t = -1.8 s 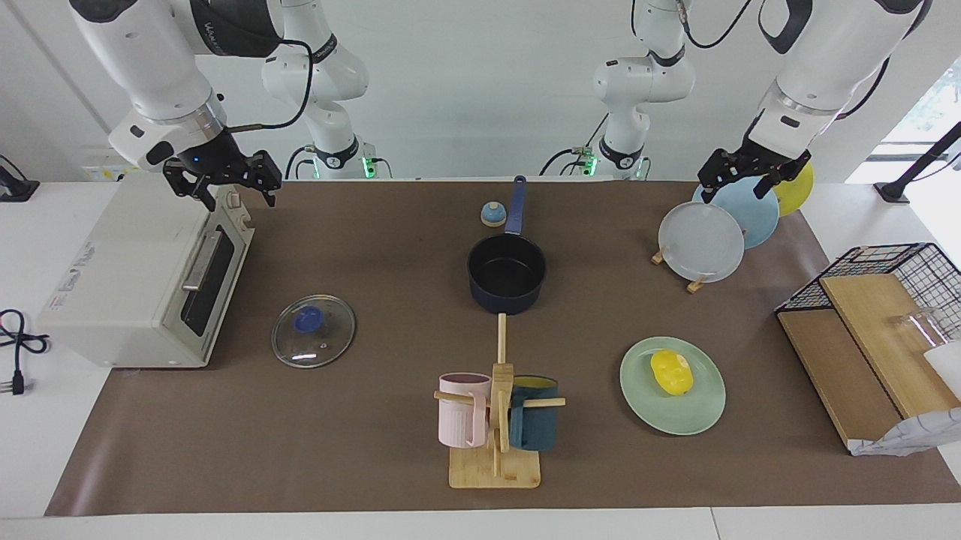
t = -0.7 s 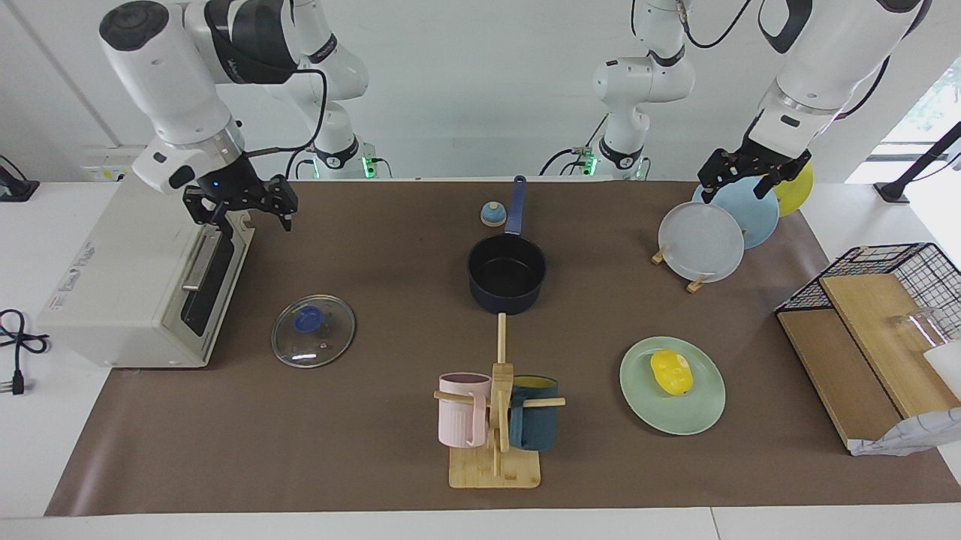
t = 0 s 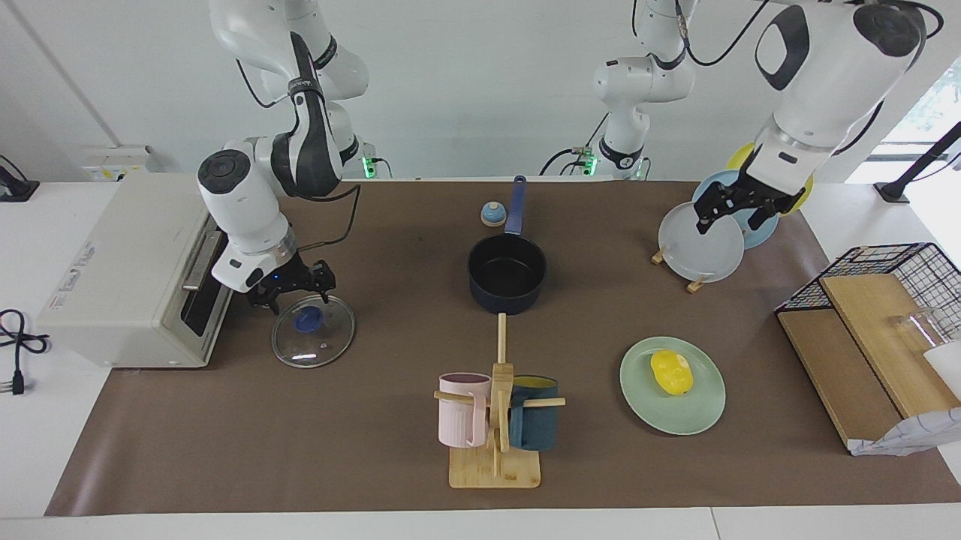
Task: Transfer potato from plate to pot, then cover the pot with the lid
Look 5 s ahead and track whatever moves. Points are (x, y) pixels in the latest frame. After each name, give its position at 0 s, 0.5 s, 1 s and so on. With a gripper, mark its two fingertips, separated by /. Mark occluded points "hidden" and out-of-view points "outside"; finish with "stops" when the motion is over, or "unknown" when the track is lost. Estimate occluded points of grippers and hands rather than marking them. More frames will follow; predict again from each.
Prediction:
yellow potato: (671, 370) (671, 370) (671, 370) (672, 371) (675, 372) (641, 320) (575, 275) (518, 269) (507, 267) stops
glass lid with blue knob: (312, 330) (312, 330) (312, 330) (313, 330) (314, 328) (300, 304) (291, 280) (293, 273) (295, 275) (301, 274) (311, 271)
robot's left gripper: (704, 230)/(752, 225) (678, 338)/(721, 332) (664, 366)/(705, 358) (659, 377)/(696, 367) (661, 379)/(687, 371) (656, 334)/(685, 328) (512, 265)/(541, 264) (500, 272)/(527, 273) (490, 267)/(516, 269) (486, 271)/(511, 273) (496, 268)/(536, 269)
robot's right gripper: (279, 311)/(324, 301) (284, 320)/(328, 309) (289, 323)/(328, 314) (295, 324)/(324, 316) (295, 324)/(324, 316) (287, 305)/(318, 296) (266, 262)/(302, 252) (271, 265)/(307, 254) (271, 266)/(307, 255) (282, 265)/(317, 254) (290, 261)/(325, 250)

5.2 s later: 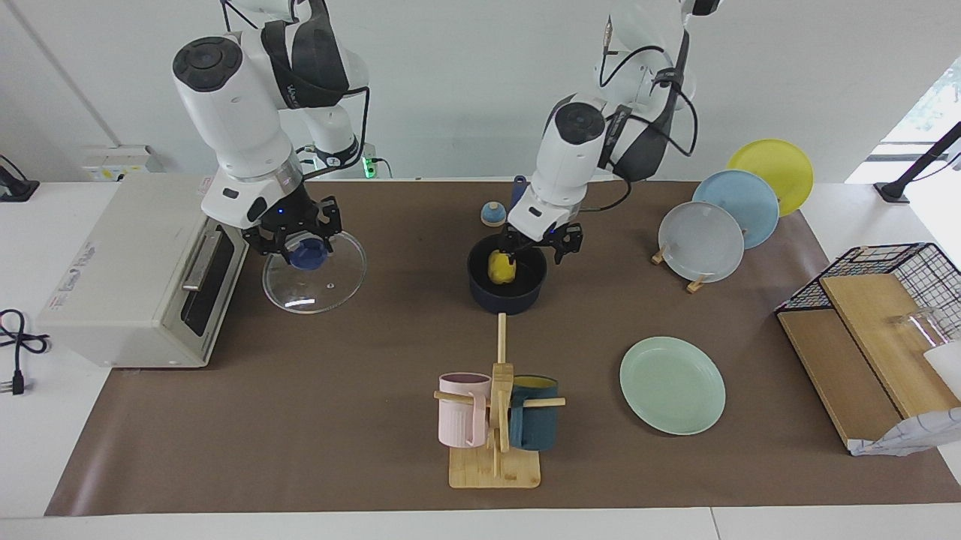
glass lid with blue knob: (314, 270) (400, 261) (488, 258) (497, 264) (503, 266) stops
robot's left gripper: (513, 262)/(556, 261) (623, 234)/(669, 228) (706, 235)/(754, 229) (719, 214)/(768, 206) (712, 208)/(761, 201) (715, 206)/(764, 200) (710, 208)/(757, 201) (704, 207)/(752, 201) (705, 207)/(753, 201) stops
robot's right gripper: (292, 260)/(328, 250) (386, 250)/(419, 242) (475, 250)/(504, 243) (488, 256)/(516, 250) (489, 256)/(517, 250) (493, 256)/(520, 250) (492, 255)/(520, 249) (492, 254)/(519, 249) (484, 244)/(526, 236) (380, 243)/(432, 238) (254, 207)/(311, 205)

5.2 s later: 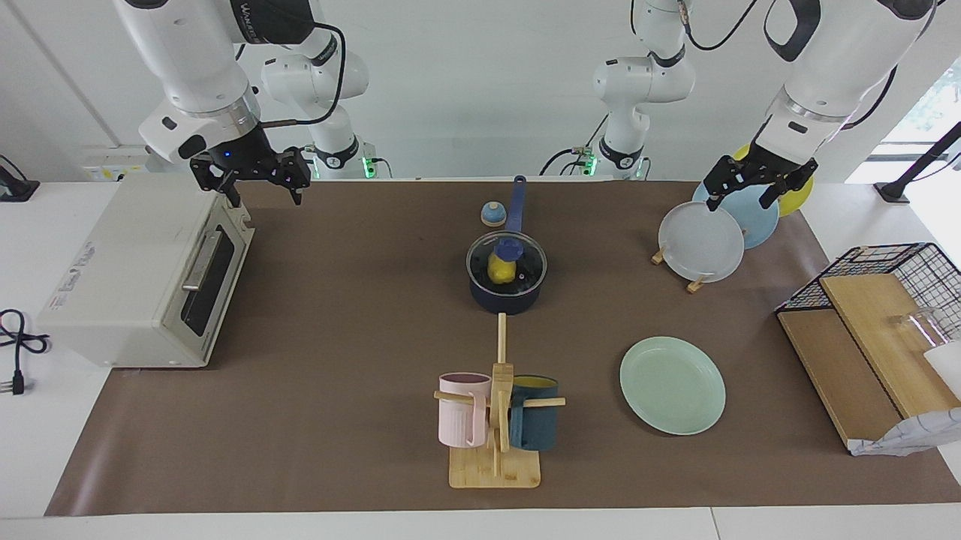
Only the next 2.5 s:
robot's right gripper: (239, 203)/(296, 201) (233, 195)/(288, 195) (217, 204)/(272, 205) (217, 204)/(272, 206) (204, 203)/(258, 207) (207, 204)/(261, 206)

